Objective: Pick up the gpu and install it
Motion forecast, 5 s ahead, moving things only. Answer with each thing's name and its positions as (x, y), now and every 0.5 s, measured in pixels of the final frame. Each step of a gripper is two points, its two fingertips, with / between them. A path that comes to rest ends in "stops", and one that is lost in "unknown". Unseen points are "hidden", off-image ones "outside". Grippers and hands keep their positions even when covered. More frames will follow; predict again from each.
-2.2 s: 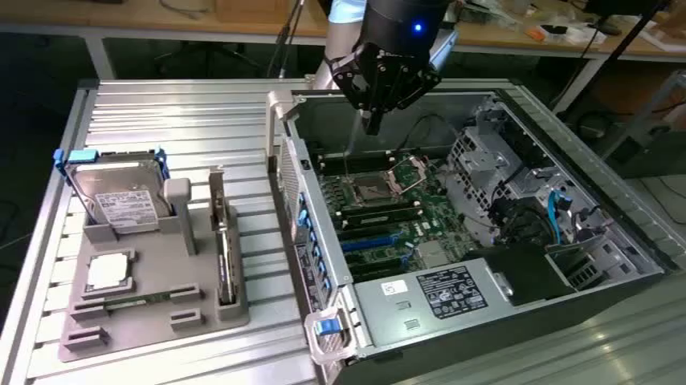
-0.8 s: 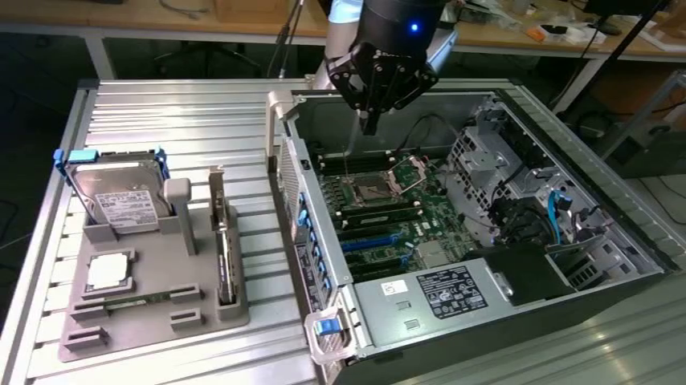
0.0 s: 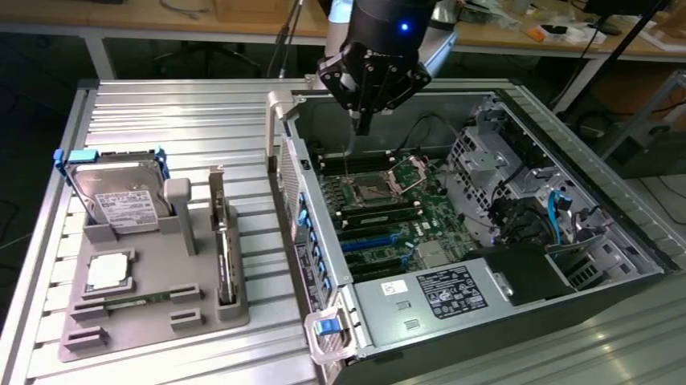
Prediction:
gripper: (360, 129)/(360, 129) (355, 129)/(354, 129) (349, 130)/(348, 130) (344, 130)/(344, 130) (339, 130)/(339, 130) (336, 131)/(335, 131) (332, 131)/(332, 131) (328, 131)/(327, 131) (321, 131)/(320, 131) (315, 132)/(315, 132) (313, 132)/(312, 132)

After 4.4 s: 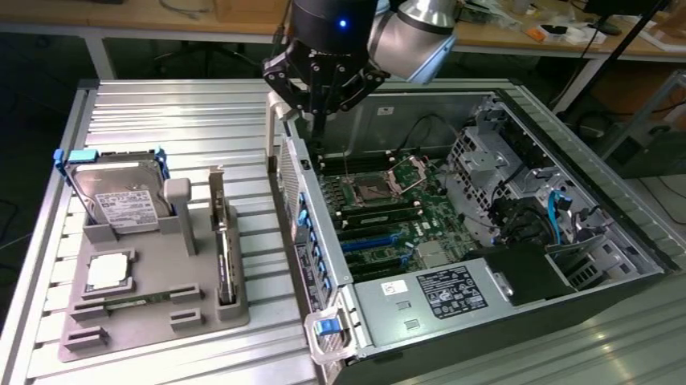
gripper: (316, 132)/(316, 132) (313, 132)/(312, 132) (312, 132)/(312, 132) (312, 132)/(312, 132) (310, 132)/(309, 132) (305, 132)/(304, 132) (299, 133)/(298, 133) (293, 133)/(293, 133) (287, 133)/(287, 133) (282, 134)/(281, 134) (277, 134)/(277, 134)

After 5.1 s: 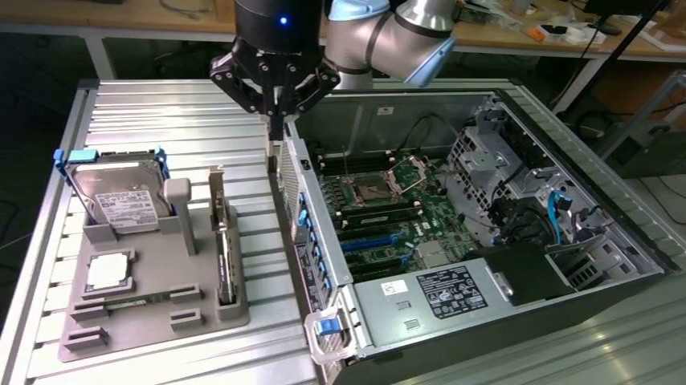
gripper: (276, 134)/(276, 134) (268, 134)/(267, 134) (252, 135)/(251, 135) (234, 136)/(234, 136) (204, 138)/(204, 138) (197, 139)/(196, 139) (196, 139)/(196, 139) (197, 140)/(196, 140) (200, 145)/(193, 146) (214, 156)/(181, 158) (224, 165)/(171, 167)

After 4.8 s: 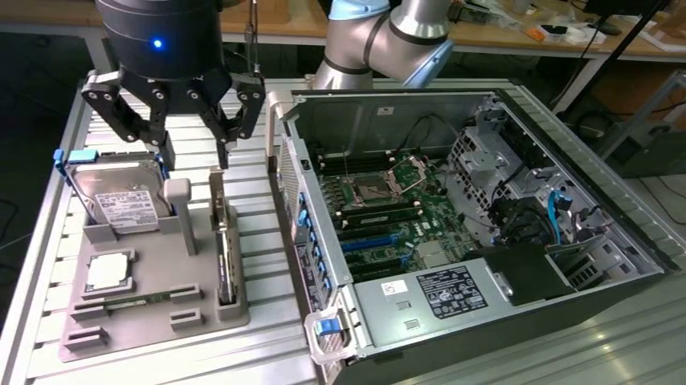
gripper: (218, 163)/(177, 164) (227, 169)/(168, 172) (238, 167)/(155, 172) (238, 168)/(155, 172) (238, 174)/(156, 178) (239, 181)/(158, 185) (240, 188)/(161, 193) (241, 192)/(163, 198) (235, 200)/(172, 205) (231, 207)/(180, 211) (231, 214)/(181, 218)

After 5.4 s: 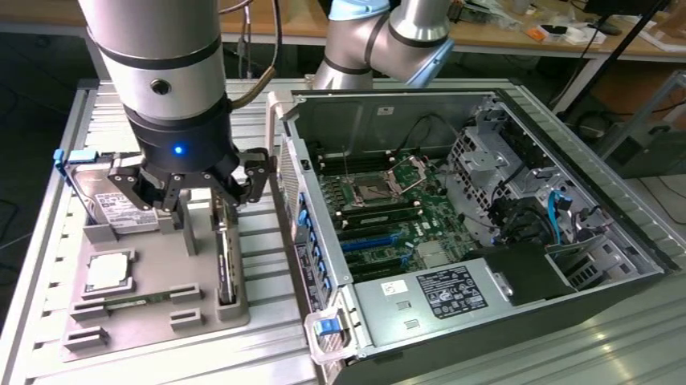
gripper: (232, 217)/(183, 222) (235, 222)/(186, 226) (237, 226)/(189, 230) (239, 230)/(192, 234) (239, 234)/(194, 239) (240, 238)/(195, 243) (240, 242)/(196, 247) (240, 246)/(197, 251) stops

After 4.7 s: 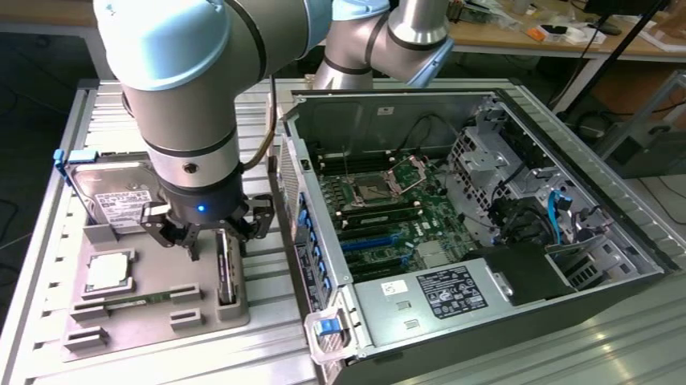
gripper: (241, 249)/(199, 254) (241, 249)/(199, 254) (241, 249)/(199, 254) (241, 249)/(200, 254) (239, 250)/(203, 254) (240, 250)/(204, 254) (237, 250)/(208, 254) (235, 251)/(211, 253) stops

